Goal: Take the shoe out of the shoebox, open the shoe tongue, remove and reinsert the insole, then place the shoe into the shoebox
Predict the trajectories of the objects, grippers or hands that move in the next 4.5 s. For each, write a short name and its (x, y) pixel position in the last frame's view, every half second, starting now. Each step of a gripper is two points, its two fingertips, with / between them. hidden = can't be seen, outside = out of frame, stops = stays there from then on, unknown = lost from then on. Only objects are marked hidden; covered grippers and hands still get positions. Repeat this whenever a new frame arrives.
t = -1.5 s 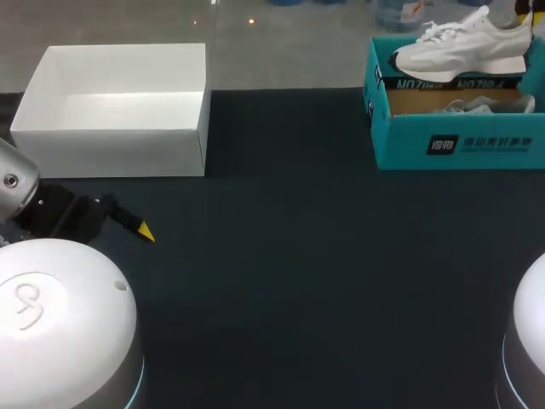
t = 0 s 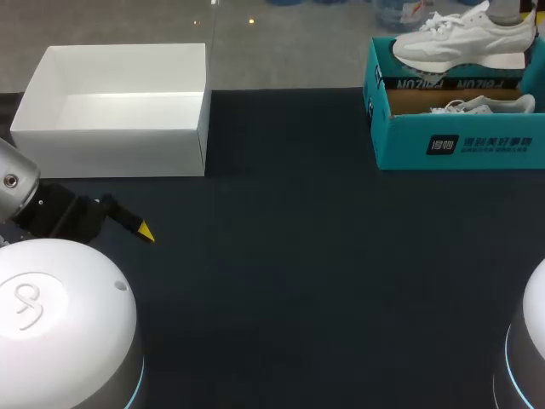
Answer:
white sneaker: (468, 40) (472, 46) (475, 52) (474, 58) (472, 69) (464, 80) (460, 87) stops
robot's right gripper: (532, 24)/(536, 24) (535, 33)/(539, 33) (541, 34)/outside (538, 42)/(541, 42) (533, 55)/(537, 55) (520, 68)/(524, 68) (517, 81)/(520, 81) (511, 82)/(528, 83) (509, 74)/(529, 75) (492, 61)/(533, 65)

